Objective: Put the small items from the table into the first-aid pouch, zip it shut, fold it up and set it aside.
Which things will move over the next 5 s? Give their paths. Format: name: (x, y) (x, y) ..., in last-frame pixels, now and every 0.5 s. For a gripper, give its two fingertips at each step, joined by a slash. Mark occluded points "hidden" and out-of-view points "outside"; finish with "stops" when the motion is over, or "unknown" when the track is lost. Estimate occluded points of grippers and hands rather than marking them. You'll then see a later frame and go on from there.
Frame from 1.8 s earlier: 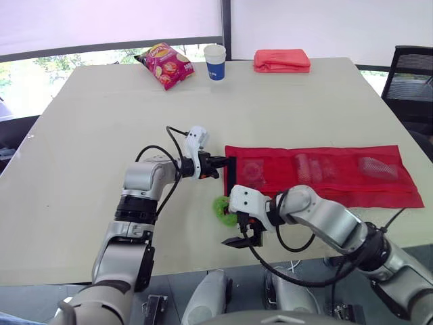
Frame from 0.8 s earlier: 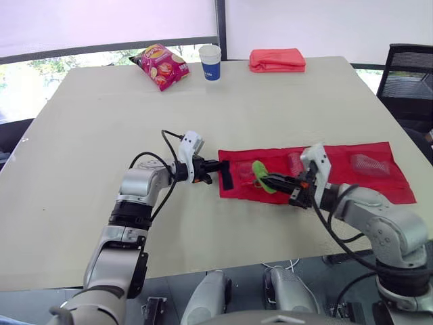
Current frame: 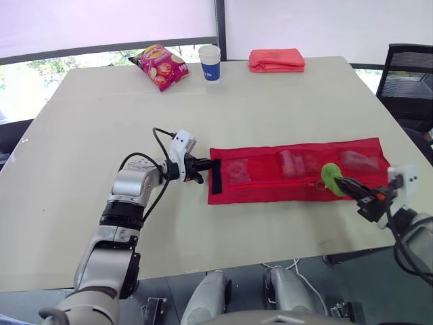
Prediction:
red first-aid pouch: (300, 172) (289, 174) (269, 168) (253, 162) (249, 163) (250, 163) (253, 162) (252, 161) (247, 161) (245, 161) (251, 162)
green plush ring zipper pull: (334, 179) (387, 184) (397, 178) (381, 169) (360, 164) (353, 163) (353, 163) (351, 163) (347, 164) (338, 164) (315, 160)
left gripper: (216, 162)/(214, 166) (203, 161)/(201, 164) (186, 154)/(184, 158) (173, 149)/(172, 152) (170, 150)/(169, 154) (174, 140)/(176, 151) (181, 122)/(187, 145) (194, 116)/(201, 148) (216, 123)/(218, 159) (231, 127)/(231, 168) (231, 127)/(231, 168)
right gripper: (336, 177)/(334, 180) (390, 181)/(388, 185) (402, 175)/(401, 178) (386, 166)/(385, 169) (360, 177)/(360, 181) (349, 176)/(348, 180) (347, 165)/(344, 170) (343, 162)/(339, 166) (337, 167)/(333, 170) (328, 170)/(324, 173) (311, 170)/(308, 173)

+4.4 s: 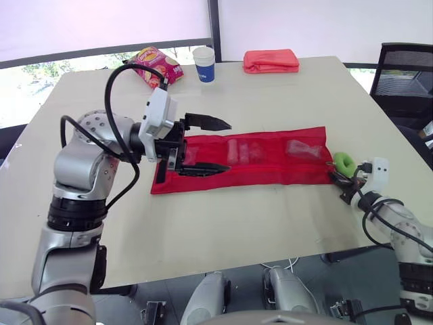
red first-aid pouch: (244, 160) (249, 162) (255, 163) (257, 163) (257, 163) (258, 163) (254, 160) (244, 162) stops
green plush ring zipper pull: (344, 165) (322, 161) (299, 158) (287, 158) (284, 160) (285, 160) (273, 165) (261, 169) (260, 168) (265, 168) (257, 168)
left gripper: (231, 127)/(231, 168) (231, 127)/(231, 168) (231, 127)/(231, 167) (230, 126)/(231, 166) (229, 126)/(230, 165) (228, 125)/(230, 165) (226, 125)/(227, 164) (226, 126)/(228, 165) (225, 126)/(227, 165) (219, 126)/(224, 164) (202, 125)/(211, 160)
right gripper: (332, 171)/(329, 173) (315, 170)/(312, 173) (298, 169)/(296, 173) (291, 171)/(286, 187) (293, 171)/(285, 199) (304, 156)/(303, 167) (302, 160)/(303, 163) (294, 167)/(295, 171) (305, 159)/(301, 168) (295, 161)/(295, 166) (287, 153)/(288, 155)

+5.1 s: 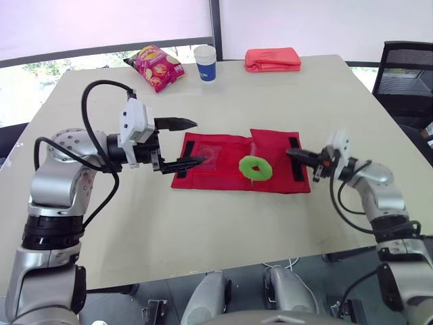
red first-aid pouch: (242, 162) (242, 163) (242, 163) (244, 164) (244, 163) (246, 163) (250, 163) (244, 160) (234, 157) (233, 154) (241, 153)
green plush ring zipper pull: (255, 168) (242, 193) (243, 193) (244, 194) (244, 194) (246, 194) (250, 193) (249, 194) (245, 194) (241, 194) (241, 194)
left gripper: (198, 125)/(208, 158) (199, 124)/(208, 157) (192, 129)/(203, 157) (169, 146)/(188, 155) (170, 160)/(190, 166) (177, 169)/(190, 173) (187, 170)/(189, 173) (179, 160)/(180, 162) (168, 147)/(170, 150) (174, 137)/(175, 141) (208, 134)/(208, 137)
right gripper: (286, 150)/(286, 153) (269, 146)/(269, 148) (268, 147)/(268, 149) (268, 149)/(268, 151) (266, 151)/(266, 153) (281, 145)/(277, 159) (307, 131)/(297, 164) (305, 131)/(295, 164) (291, 136)/(283, 159) (269, 146)/(267, 153) (259, 148)/(259, 151)

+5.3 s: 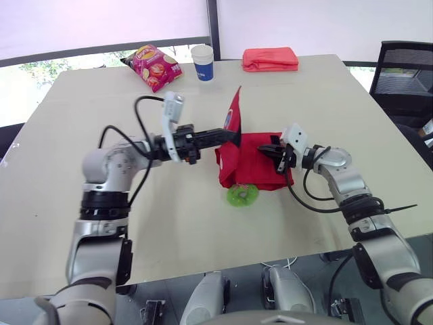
red first-aid pouch: (250, 152) (255, 153) (259, 153) (260, 153) (266, 153) (271, 157) (273, 157) (273, 156) (270, 155) (268, 155) (265, 155)
green plush ring zipper pull: (242, 194) (243, 194) (244, 195) (246, 194) (250, 195) (255, 196) (259, 194) (259, 194) (257, 195) (255, 195) (253, 195)
left gripper: (237, 134)/(238, 137) (257, 143)/(258, 147) (272, 149)/(272, 153) (279, 150)/(279, 153) (287, 154)/(287, 157) (295, 159)/(295, 163) (296, 160)/(304, 167) (276, 150)/(290, 164) (244, 134)/(258, 156) (212, 118)/(227, 149) (201, 116)/(214, 150)
right gripper: (258, 147)/(258, 150) (260, 149)/(260, 152) (263, 151)/(263, 154) (269, 154)/(269, 157) (309, 163)/(309, 166) (337, 168)/(337, 170) (346, 172)/(345, 175) (331, 163)/(331, 166) (306, 149)/(306, 152) (281, 135)/(281, 138) (277, 129)/(275, 132)

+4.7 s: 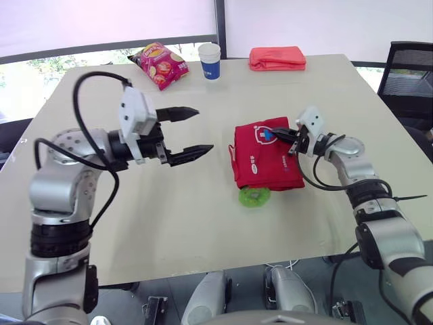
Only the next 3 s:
red first-aid pouch: (267, 154) (264, 156) (267, 153) (291, 138) (315, 123) (335, 115) (346, 116)
green plush ring zipper pull: (254, 196) (251, 195) (252, 190) (264, 164) (277, 138) (289, 121) (298, 118)
left gripper: (200, 112)/(214, 146) (202, 118)/(215, 153) (203, 123)/(215, 157) (203, 118)/(215, 152) (202, 112)/(216, 147) (203, 109)/(218, 142) (204, 110)/(223, 139)
right gripper: (271, 129)/(271, 132) (280, 129)/(278, 132) (291, 127)/(288, 132) (311, 123)/(310, 128) (331, 119)/(331, 124) (348, 120)/(348, 126) (359, 128)/(356, 135)

